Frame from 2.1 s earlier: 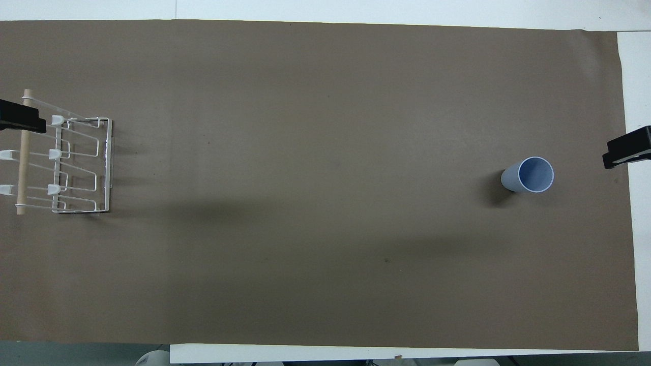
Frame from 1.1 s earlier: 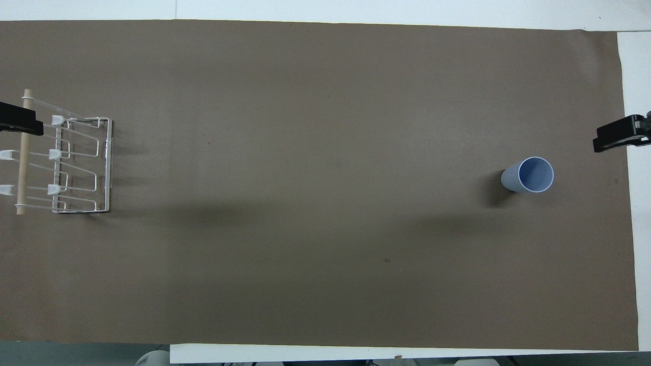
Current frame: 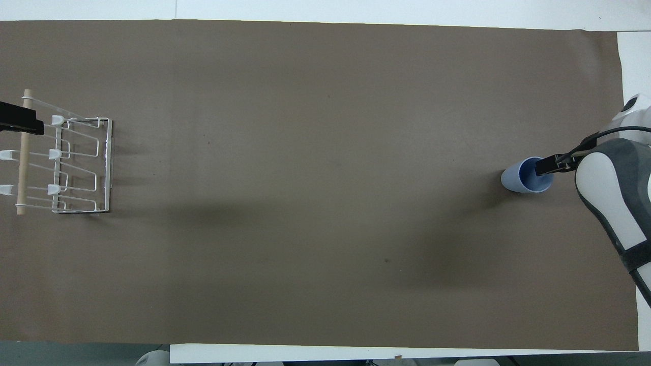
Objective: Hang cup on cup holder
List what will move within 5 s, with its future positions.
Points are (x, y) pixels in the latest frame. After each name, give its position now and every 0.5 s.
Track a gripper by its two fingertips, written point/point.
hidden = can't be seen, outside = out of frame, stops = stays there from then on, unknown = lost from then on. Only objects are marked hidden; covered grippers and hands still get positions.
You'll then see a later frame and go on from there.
blue plastic cup: (528, 175) (528, 175) (522, 174) (497, 170) (441, 167) (360, 156) (303, 146) (271, 146) (259, 143) (260, 142) (263, 137)
robot's left gripper: (34, 127)/outside (37, 132)/outside (25, 135)/outside (24, 136)/outside (32, 141)/outside (66, 135)/(20, 144) (130, 133)/(91, 151) (167, 120)/(139, 160) (212, 108)/(199, 166) (223, 85)/(222, 147) (251, 97)/(250, 156)
robot's right gripper: (574, 165)/(536, 170) (558, 171)/(527, 176) (539, 175)/(537, 175) (505, 169)/(504, 169) (457, 173)/(456, 172) (369, 170)/(368, 169) (299, 156)/(298, 155) (279, 163)/(277, 161) (278, 160)/(277, 158) (279, 157)/(278, 156) (282, 153)/(281, 152)

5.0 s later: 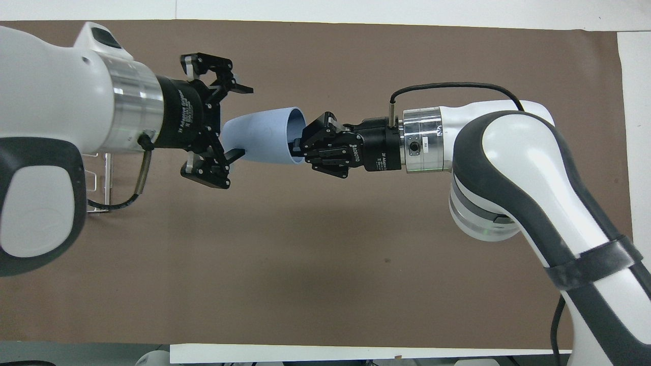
blue plastic cup: (263, 136) (261, 140) (261, 142) (243, 147) (175, 149) (92, 143) hidden hidden hidden hidden hidden
robot's left gripper: (246, 92)/(245, 153) (268, 116)/(265, 170) (268, 119)/(265, 165) (250, 123)/(245, 168) (169, 131)/(162, 173) (77, 124)/(66, 164) (5, 101)/outside outside (11, 74)/outside (30, 80)/(10, 110) (28, 85)/(8, 115)
robot's right gripper: (283, 153)/(282, 152) (279, 158)/(278, 156) (279, 158)/(278, 156) (291, 160)/(281, 139) (402, 142)/(376, 123) (499, 132)/(459, 126) (633, 151)/(576, 145) outside/(608, 141) outside/(617, 147) outside/(615, 149) outside/(607, 154)

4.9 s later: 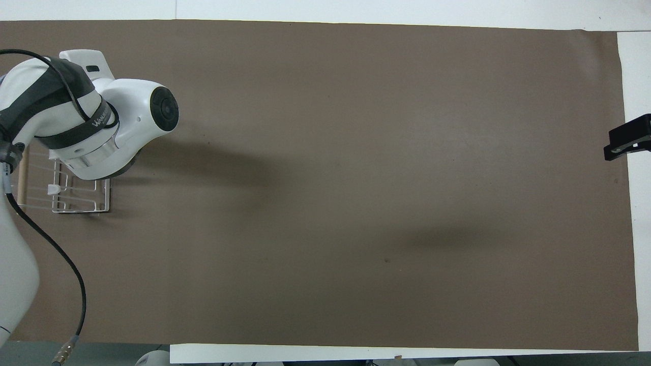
robot's left gripper: (28, 84)/(8, 114) (39, 93)/(18, 121) (40, 94)/(19, 122) (48, 92)/(20, 124) (51, 81)/(14, 111) (63, 83)/(19, 114) (69, 127)/(13, 142) (46, 133)/outside (10, 111)/outside (54, 114)/outside (46, 113)/outside

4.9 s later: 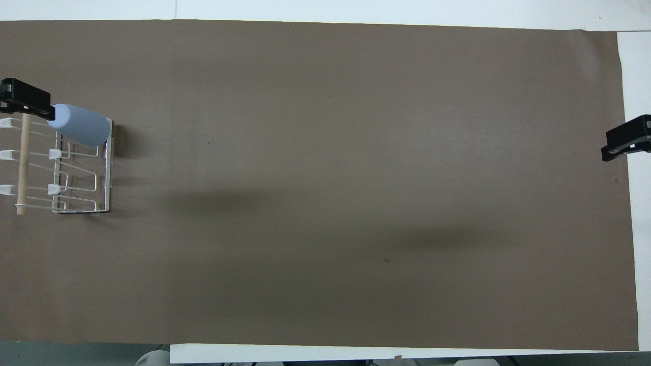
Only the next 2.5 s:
robot's left gripper: (46, 113)/outside (45, 113)/outside (39, 125)/outside (38, 121)/outside (39, 128)/outside (35, 128)/outside

